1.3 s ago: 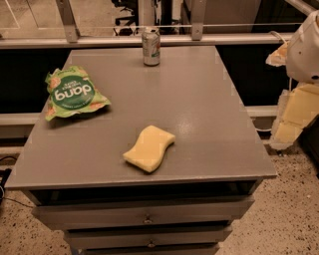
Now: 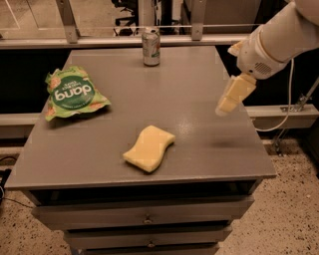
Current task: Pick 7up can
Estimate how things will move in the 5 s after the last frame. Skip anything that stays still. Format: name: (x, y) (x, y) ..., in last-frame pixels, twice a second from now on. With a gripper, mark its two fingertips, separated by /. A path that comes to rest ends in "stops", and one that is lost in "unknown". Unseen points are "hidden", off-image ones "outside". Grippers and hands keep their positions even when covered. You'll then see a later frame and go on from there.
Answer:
robot gripper: (220, 113)/(230, 50) (202, 101)/(217, 44) (189, 93)/(208, 40) (183, 88)/(205, 39) (173, 78)/(199, 36) (162, 67)/(192, 32) (152, 62)/(184, 30) (145, 59)/(176, 29) (143, 56)/(168, 31) (142, 52)/(157, 34) (144, 48)/(152, 38)

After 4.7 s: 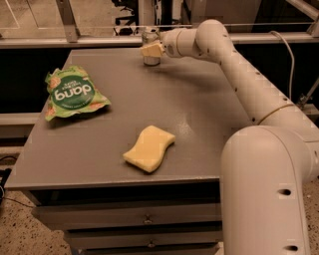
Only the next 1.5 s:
silver 7up can: (151, 47) (156, 45) (161, 44) (165, 43)
robot gripper: (142, 51)/(154, 35) (146, 49)/(154, 38) (151, 48)/(159, 38) (155, 47)/(163, 37)

